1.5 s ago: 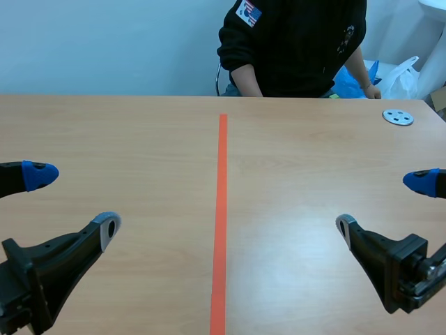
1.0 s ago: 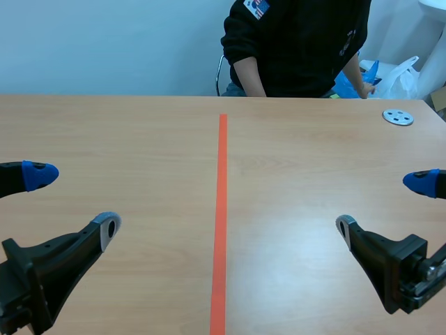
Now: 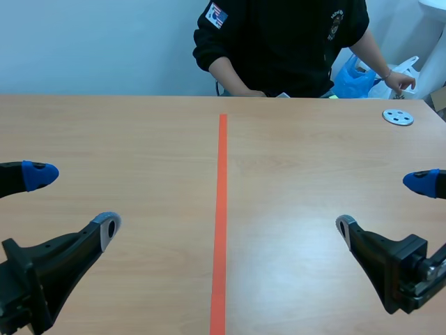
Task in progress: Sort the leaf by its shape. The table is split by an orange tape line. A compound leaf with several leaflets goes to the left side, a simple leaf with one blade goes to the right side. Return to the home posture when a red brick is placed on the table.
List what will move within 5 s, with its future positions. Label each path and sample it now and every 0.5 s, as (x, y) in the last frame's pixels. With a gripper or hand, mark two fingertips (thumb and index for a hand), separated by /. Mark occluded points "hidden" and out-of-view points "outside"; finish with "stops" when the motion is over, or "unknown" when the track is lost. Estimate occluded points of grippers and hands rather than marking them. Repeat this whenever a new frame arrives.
white tile with fern leaf: (283, 103) (255, 121) (226, 139) (224, 171) (222, 204) (222, 204) (222, 204) (222, 204) (222, 204) (222, 203) (226, 174)
large white tile with grey branching leaf: (397, 103) (400, 98) (403, 94) (406, 96) (408, 98) (410, 101) (411, 105) hidden (411, 104) (415, 99) (415, 102)
hand on the left: (273, 99)/(268, 106) (250, 126)/(240, 137) (226, 154)/(213, 167) (240, 126)/(218, 139) (253, 98)/(224, 110) outside outside outside outside outside outside
hand on the right: (400, 94)/(413, 89) (403, 90)/(416, 85) (406, 85)/(420, 81) (408, 88)/(423, 84) (410, 91)/(426, 87) (410, 94)/(423, 89) (410, 96)/(421, 92) (405, 99)/(413, 97) (406, 92)/(411, 95) (412, 90)/(422, 86) (413, 94)/(423, 89)
robot's right gripper: (345, 220)/(407, 183) (345, 220)/(407, 183) (345, 220)/(407, 183) (345, 220)/(407, 183) (345, 224)/(407, 186) (315, 221)/(370, 183) (267, 217)/(313, 190) (214, 211)/(256, 183) (205, 213)/(227, 195) (216, 206)/(220, 203) (214, 191)/(217, 189)

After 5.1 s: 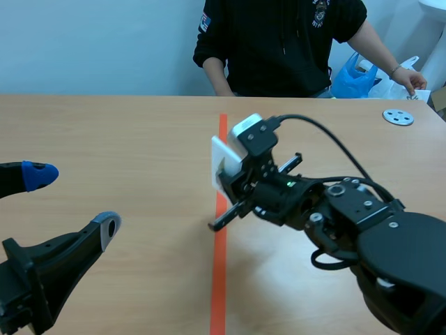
white tile with fern leaf: (226, 167) (341, 150) (401, 145) (378, 158) (364, 166) stops
large white tile with grey branching leaf: (415, 103) (414, 107) (413, 110) hidden hidden (407, 94) (394, 87) (344, 93) (308, 92) (236, 118) (220, 214)
hand on the left: outside outside outside outside outside outside (293, 92)/(299, 98) (305, 92)/(312, 98) (290, 100)/(292, 108) (238, 148)/(225, 162) (238, 209)/(212, 220)
hand on the right: (413, 95)/(423, 90) (409, 98)/(426, 94) (405, 99)/(424, 98) (400, 99)/(415, 100) (397, 97)/(410, 99) (403, 88)/(410, 84) (392, 76)/(406, 70) (348, 83)/(359, 86) (336, 79)/(344, 88) (349, 83)/(357, 95) (360, 88)/(372, 94)
robot's right gripper: (222, 171)/(226, 169) (368, 130)/(372, 131) (396, 144)/(400, 145) (359, 162)/(363, 162) (348, 165)/(374, 166) (358, 120)/(398, 119) (356, 130)/(410, 118) (341, 185)/(403, 160) (344, 199)/(408, 175) stops

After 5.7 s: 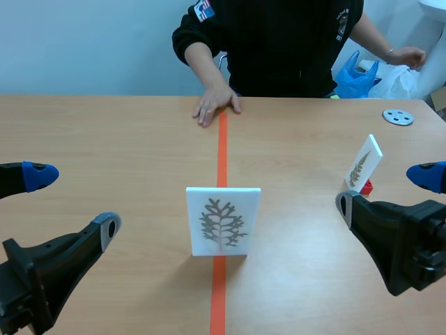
large white tile with grey branching leaf: (222, 221) (222, 221) (222, 221) (222, 222) (220, 223) (230, 221) (274, 192) (318, 163) (375, 169) (390, 180) (385, 193)
hand on the left: (239, 112)/(206, 126) (237, 98)/(226, 109) stops
hand on the right: (407, 65)/(420, 67) outside outside outside outside outside outside outside outside outside (356, 99)/(366, 104)
robot's right gripper: (345, 199)/(409, 175) (345, 200)/(408, 174) (296, 219)/(348, 186) (234, 232)/(274, 192) (187, 262)/(215, 226) (208, 248)/(212, 242) (220, 200)/(225, 195) (274, 178)/(280, 173) (356, 185)/(363, 182) (362, 190)/(369, 189) (360, 204)/(375, 201)

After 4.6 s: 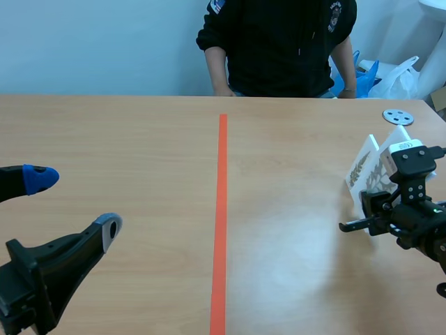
large white tile with grey branching leaf: (390, 182) (383, 196) stops
small white tile with green lobed leaf: hidden hidden hidden hidden (368, 97) (312, 112) (242, 130) (215, 214) stops
hand on the left: (236, 99)/(226, 109) (236, 99)/(226, 109) (237, 100)/(228, 109) (275, 99)/(271, 107) (334, 97)/(328, 104) (297, 113)/(285, 123) (236, 133)/(218, 147) (226, 202)/(198, 216) (245, 135)/(206, 147) (241, 111)/(221, 122) (237, 96)/(230, 107)
hand on the right: outside (356, 99)/(366, 104) (385, 99)/(394, 99) (390, 102)/(403, 105) (375, 96)/(384, 100) (368, 92)/(374, 99) (364, 90)/(369, 100) (345, 89)/(362, 100) (355, 90)/(367, 101) (340, 92)/(357, 101) (331, 93)/(351, 101)
robot's right gripper: (363, 194)/(371, 192) (356, 204)/(378, 200) (353, 168)/(400, 165) (416, 115)/outside (400, 168)/outside (399, 166)/outside (399, 166)/outside (399, 166)/outside (374, 169)/(439, 142) (288, 188)/(342, 154) (225, 207)/(270, 174)

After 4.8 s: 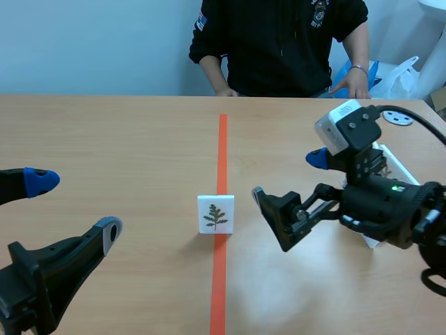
small white tile with green lobed leaf: (215, 214) (215, 214) (215, 214) (213, 214) (212, 214) (227, 208) (253, 198) (283, 194) (327, 219) (348, 226) (350, 223)
hand on the left: (238, 96)/(230, 107) (237, 96)/(230, 107) (240, 97)/(233, 107) (257, 98)/(251, 108) (275, 99)/(268, 109) (280, 100)/(274, 109) (278, 100)/(271, 109) (277, 100)/(269, 109) outside outside outside
hand on the right: (331, 93)/(351, 100) (331, 94)/(350, 101) (334, 96)/(351, 101) (350, 98)/(363, 101) (366, 100)/(376, 101) (368, 98)/(376, 99) (361, 94)/(368, 95) (357, 93)/(365, 94) (370, 100)/(380, 103) (366, 101)/(374, 103) (350, 99)/(358, 103)
robot's right gripper: (255, 192)/(303, 161) (199, 230)/(240, 196) (191, 231)/(219, 208) (201, 224)/(217, 211) (209, 218)/(215, 214) (208, 213)/(211, 210) (227, 197)/(231, 194) (290, 200)/(295, 198) (330, 215)/(335, 214) (345, 226)/(350, 225) (339, 222)/(358, 218)

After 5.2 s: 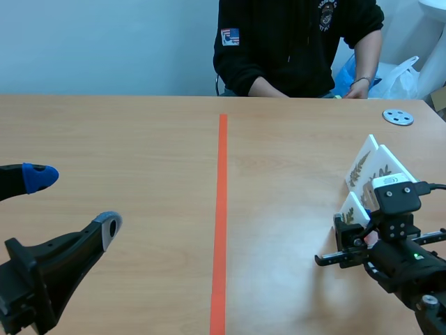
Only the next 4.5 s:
white tile with ginkgo leaf: hidden hidden hidden (243, 136) (218, 200) (218, 217) stops
hand on the left: outside outside (274, 88)/(272, 101) (244, 138)/(227, 155) (232, 197)/(193, 212) (239, 155)/(208, 167) (252, 99)/(238, 110) (264, 99)/(255, 108) (260, 99)/(250, 109) (255, 100)/(246, 109)
hand on the right: (344, 98)/(353, 104) (314, 97)/(325, 101) (307, 93)/(319, 99) (320, 95)/(334, 102) (327, 99)/(340, 106) (325, 99)/(338, 105) (333, 95)/(347, 102) (351, 89)/(367, 99) outside outside
robot's left gripper: (54, 178)/(110, 214) (54, 178)/(110, 214) (54, 178)/(110, 214) (54, 178)/(110, 214) (54, 178)/(111, 214) (99, 184)/(144, 220) (139, 192)/(174, 230) (195, 193)/(225, 235) (208, 202)/(236, 244) (215, 212)/(236, 245)
robot's right gripper: (338, 216)/(358, 213) (362, 154)/(387, 151) (341, 148)/(407, 125) (335, 186)/(396, 160) (335, 186)/(396, 160) (341, 182)/(403, 158) (385, 161)/outside (391, 158)/outside stops

